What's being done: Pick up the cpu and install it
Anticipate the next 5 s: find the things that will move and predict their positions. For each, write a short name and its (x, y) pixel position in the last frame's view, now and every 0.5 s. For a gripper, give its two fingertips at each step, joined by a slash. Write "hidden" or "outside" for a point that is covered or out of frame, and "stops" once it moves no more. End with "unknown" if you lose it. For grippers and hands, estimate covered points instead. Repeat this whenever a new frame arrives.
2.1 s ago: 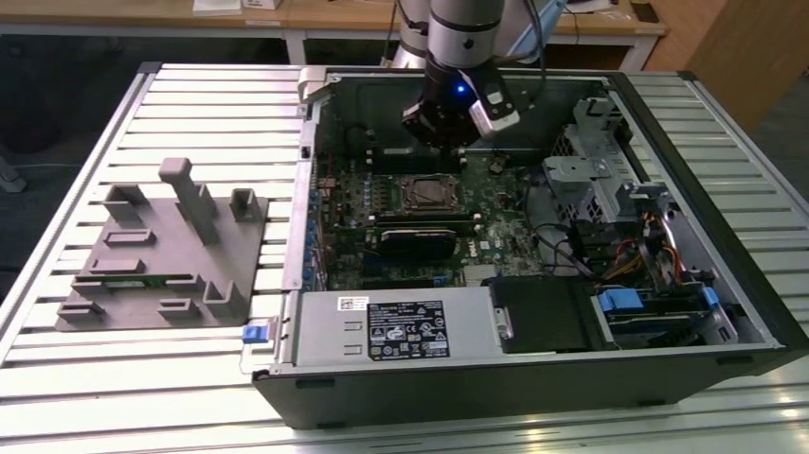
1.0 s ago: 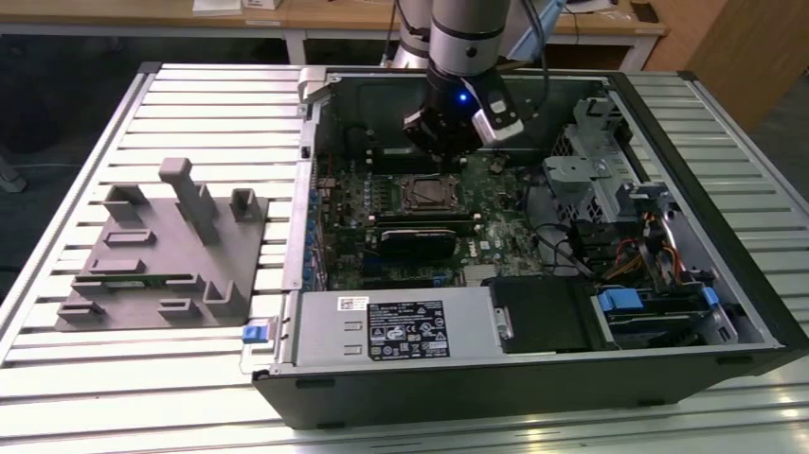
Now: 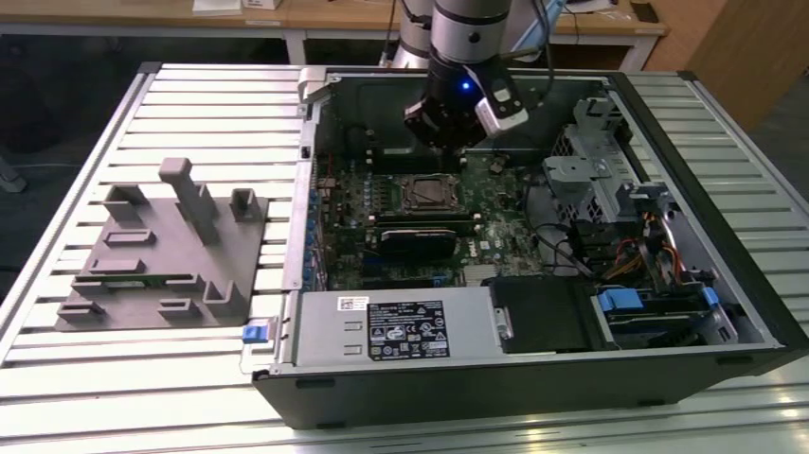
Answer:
gripper: (444, 171)/(444, 171) (444, 173)/(444, 173) (445, 176)/(445, 176) (445, 177)/(445, 177) (446, 173)/(446, 173) (447, 175)/(446, 175) (448, 181)/(447, 181) (448, 184)/(448, 184) (447, 187)/(447, 187) (447, 191)/(446, 191) (446, 194)/(445, 194)

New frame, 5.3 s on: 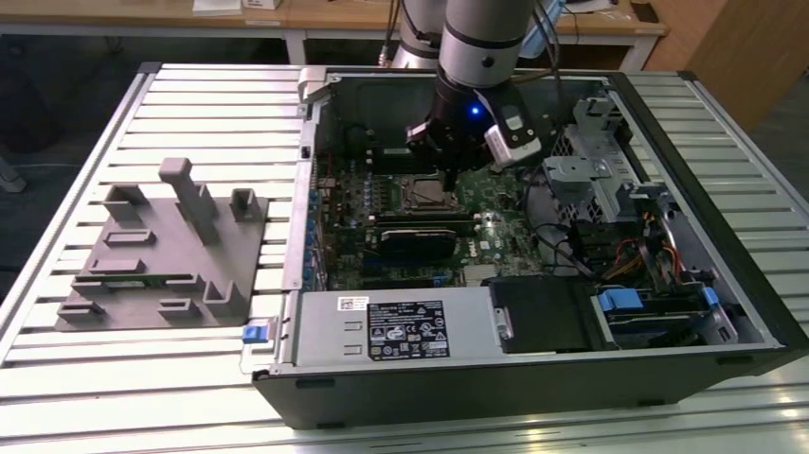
metal CPU socket lever: (449, 195) (447, 196) (446, 197) (445, 198) (443, 199) (442, 200) (440, 201) (439, 201) (438, 202) stops
gripper: (446, 194)/(445, 194) (445, 195)/(445, 195) (444, 197)/(444, 197) (441, 198)/(441, 198) (441, 201)/(440, 201) (437, 202)/(437, 202) (431, 204)/(431, 204) (430, 207)/(430, 207) (430, 206)/(429, 206) (426, 208)/(426, 208) (420, 209)/(419, 209)

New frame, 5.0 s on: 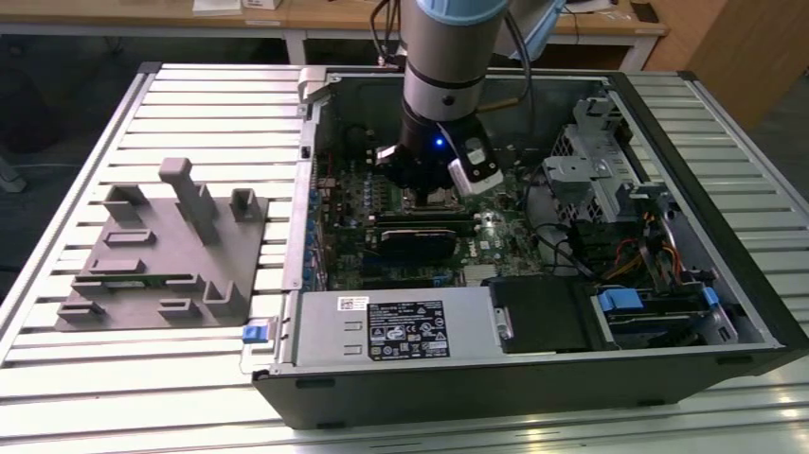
gripper: (420, 209)/(419, 209) (419, 211)/(418, 211) (418, 213)/(417, 213) (416, 214)/(416, 214) (410, 213)/(410, 213) (407, 212)/(406, 212) stops

